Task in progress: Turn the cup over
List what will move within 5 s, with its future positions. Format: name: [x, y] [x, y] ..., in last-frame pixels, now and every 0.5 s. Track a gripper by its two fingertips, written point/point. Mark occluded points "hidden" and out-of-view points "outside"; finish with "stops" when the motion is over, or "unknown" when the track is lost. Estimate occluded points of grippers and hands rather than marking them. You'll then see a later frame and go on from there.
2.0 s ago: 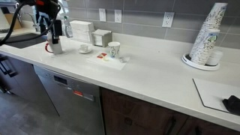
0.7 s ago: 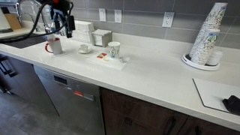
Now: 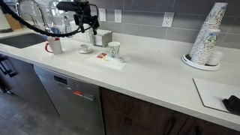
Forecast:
patterned paper cup: [114, 50] [114, 50] [114, 50] [114, 50] [114, 50] [115, 50] [115, 50] [117, 47] [115, 40] [111, 37] [108, 39]
gripper: [96, 35]/[85, 33] [102, 37]/[92, 36] [102, 36]/[91, 35] [107, 37]/[97, 37] [112, 42]/[102, 42] [112, 45]/[107, 45] [111, 45]/[111, 45] [113, 41]/[113, 41] [110, 35]/[110, 35] [107, 32]/[106, 32] [105, 34]/[105, 34]

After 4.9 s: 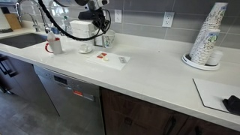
patterned paper cup: [109, 39] [107, 41] [111, 47] [111, 51] [112, 54] stops
gripper: [105, 33]/[105, 33] [107, 36]/[106, 35] [110, 42]/[110, 42] [113, 47]/[112, 46] [116, 45]/[109, 40] [107, 36]/[97, 33] [106, 37]/[97, 38] [108, 36]/[99, 38] [106, 37]/[99, 42] [106, 39]/[101, 47] [107, 42]/[104, 50]

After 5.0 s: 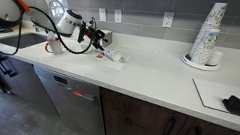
patterned paper cup: [113, 55] [113, 55] [114, 55] [115, 55] [116, 55] [116, 55] [115, 49] [116, 37] [115, 40] [113, 42] [113, 40]
gripper: [107, 42]/[104, 50] [109, 43]/[106, 50] [111, 46]/[109, 50] [111, 44]/[109, 47] [111, 46]/[110, 47] [111, 47]/[111, 48] [111, 41]/[111, 42] [113, 26]/[113, 26] [117, 30]/[117, 30] [114, 34]/[114, 34] [116, 33]/[116, 33]

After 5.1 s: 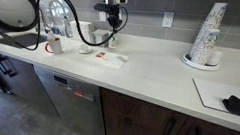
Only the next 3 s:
patterned paper cup: [113, 40] [113, 45] [113, 47] [112, 48] stops
gripper: [116, 33]/[116, 33] [117, 40]/[116, 39] [116, 44]/[116, 44] [118, 44]/[114, 43] [121, 35]/[111, 33] [119, 29]/[107, 31] [110, 28]/[98, 28]

